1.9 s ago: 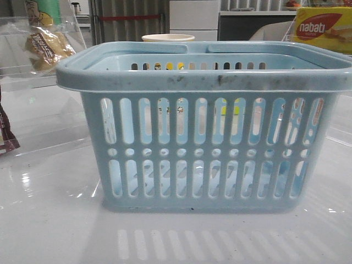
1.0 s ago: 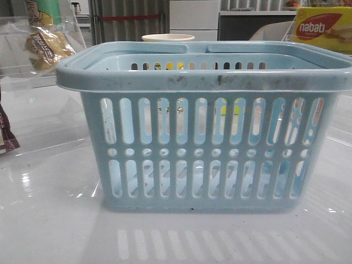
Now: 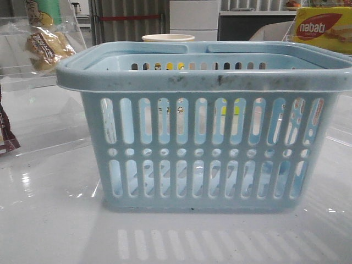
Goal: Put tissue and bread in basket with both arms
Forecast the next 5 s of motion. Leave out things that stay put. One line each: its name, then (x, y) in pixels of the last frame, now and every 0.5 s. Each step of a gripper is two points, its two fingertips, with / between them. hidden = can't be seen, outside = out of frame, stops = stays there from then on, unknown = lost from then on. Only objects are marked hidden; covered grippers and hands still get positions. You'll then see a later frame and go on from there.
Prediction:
black tissue pack: hidden hidden hidden hidden hidden hidden hidden hidden hidden (245, 46) (250, 141)
right gripper: outside outside outside outside outside outside outside outside outside (221, 21)/(258, 19) (206, 50)/(248, 47)

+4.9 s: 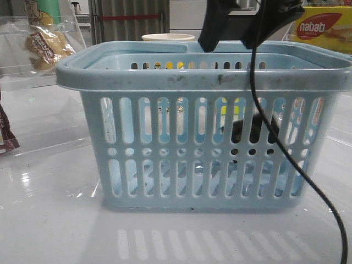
black tissue pack: (251, 135) (246, 164) (243, 181) stops
bread in clear wrapper: (48, 48) (48, 48) (48, 48) (48, 48) (49, 48) (50, 48) (39, 41) (66, 8) (157, 12) (164, 101) (157, 141)
left gripper: outside outside outside outside (10, 46)/(48, 38) (24, 51)/(47, 47) (24, 34)/(38, 30) outside outside (152, 8)/(182, 9) outside

